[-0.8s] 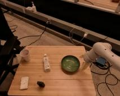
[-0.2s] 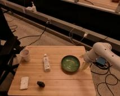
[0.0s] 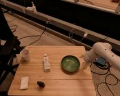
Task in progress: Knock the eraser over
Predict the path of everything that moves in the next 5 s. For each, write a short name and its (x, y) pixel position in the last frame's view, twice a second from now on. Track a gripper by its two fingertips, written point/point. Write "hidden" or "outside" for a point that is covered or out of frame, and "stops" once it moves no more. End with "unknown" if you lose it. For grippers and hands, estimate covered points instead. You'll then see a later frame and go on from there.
robot's right gripper: (81, 69)/(80, 58) (81, 69)/(80, 58) (81, 67)/(80, 60) (80, 64)/(80, 63) (72, 66)/(72, 65) (61, 72)/(61, 71) (59, 73)/(59, 72) (57, 75)/(57, 75) (52, 79)/(52, 79) (46, 85)/(46, 84) (43, 87)/(42, 87)

